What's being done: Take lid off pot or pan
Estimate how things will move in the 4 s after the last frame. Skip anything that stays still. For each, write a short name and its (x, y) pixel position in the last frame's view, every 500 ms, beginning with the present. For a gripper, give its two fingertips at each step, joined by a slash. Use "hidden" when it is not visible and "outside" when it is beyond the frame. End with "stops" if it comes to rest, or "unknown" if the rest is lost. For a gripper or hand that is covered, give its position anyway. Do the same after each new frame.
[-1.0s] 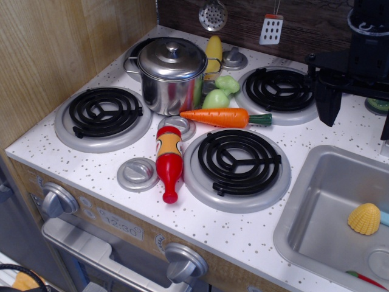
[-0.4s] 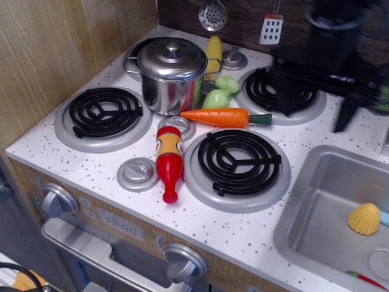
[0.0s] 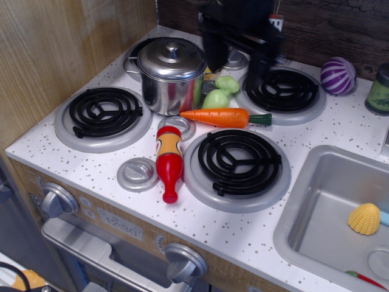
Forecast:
steel pot lid: (172, 58) (172, 58) (172, 58) (172, 58) (173, 58) (186, 65) (241, 94) (239, 138) (227, 141)
black robot gripper: (213, 72)/(252, 89) (167, 34)/(195, 50) (154, 29)/(178, 44) (158, 34)/(179, 48) (168, 49)/(177, 56) (182, 59)/(191, 64) (234, 89)/(248, 93) (231, 128)/(247, 133) (218, 128)/(238, 136)

